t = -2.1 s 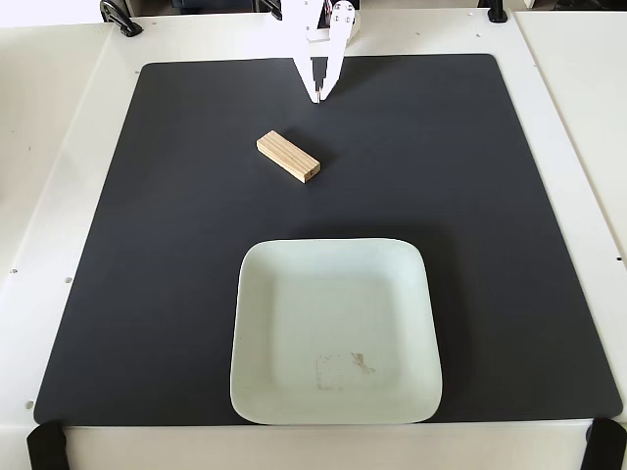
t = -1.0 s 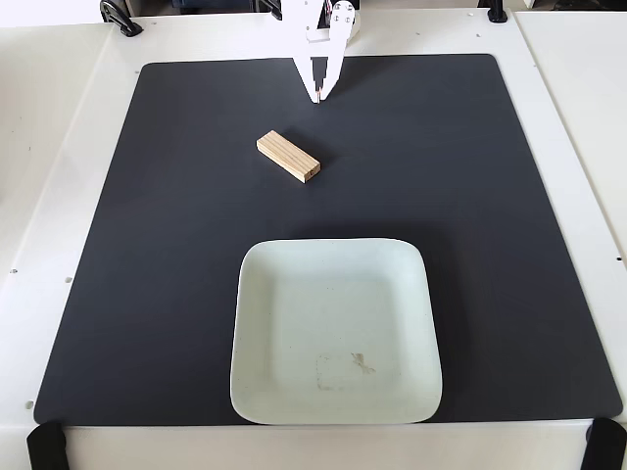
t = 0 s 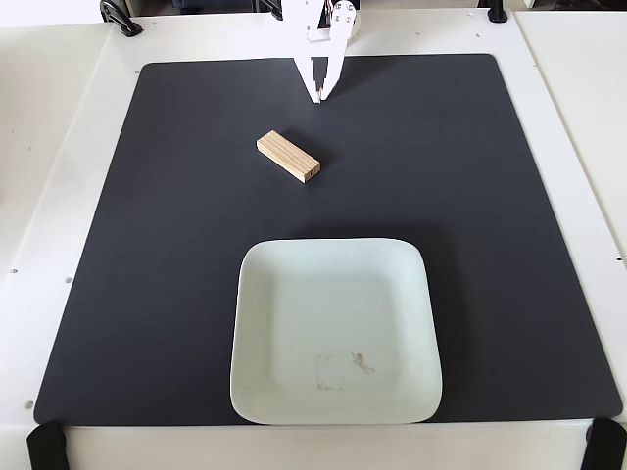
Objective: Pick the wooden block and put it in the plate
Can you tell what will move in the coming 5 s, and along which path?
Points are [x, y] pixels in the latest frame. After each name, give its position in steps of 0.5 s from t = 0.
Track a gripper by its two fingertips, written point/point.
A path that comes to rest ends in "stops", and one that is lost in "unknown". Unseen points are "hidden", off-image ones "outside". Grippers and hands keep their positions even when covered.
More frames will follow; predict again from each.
white robot gripper: [316, 102]/[323, 99] [317, 102]/[324, 99] outside outside [326, 62]/[329, 58] [297, 77]/[320, 59] [262, 95]/[309, 61] [246, 124]/[305, 80] [262, 165]/[312, 123] [263, 169]/[312, 128] [265, 172]/[312, 133]

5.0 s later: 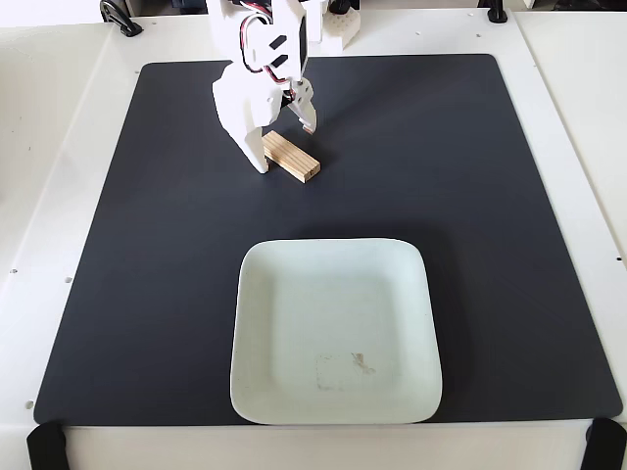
wooden block: [288, 157] [290, 156] [284, 149] [276, 141] [296, 142] [318, 202] [345, 270] [380, 328] stops
white robot gripper: [265, 172]/[312, 133] [272, 167]/[301, 143] [267, 156]/[290, 139] [259, 148]/[288, 137] [278, 154]/[318, 153] [298, 214]/[343, 214] [309, 259]/[369, 255] [306, 259]/[400, 250] [306, 259]/[367, 252] [307, 259]/[335, 254] [310, 210]/[318, 207]

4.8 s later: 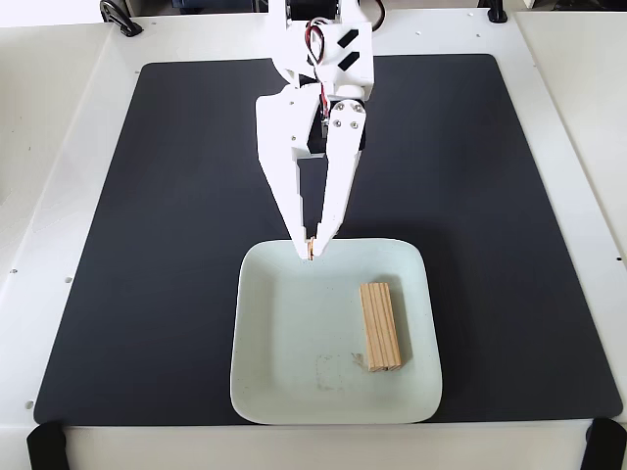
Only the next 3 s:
white robot gripper: [308, 258]/[315, 256] [315, 138]/[321, 135] [318, 75]/[325, 72] [316, 90]/[323, 87] [316, 102]/[323, 99] [322, 102]/[329, 99] [322, 102]/[329, 99]

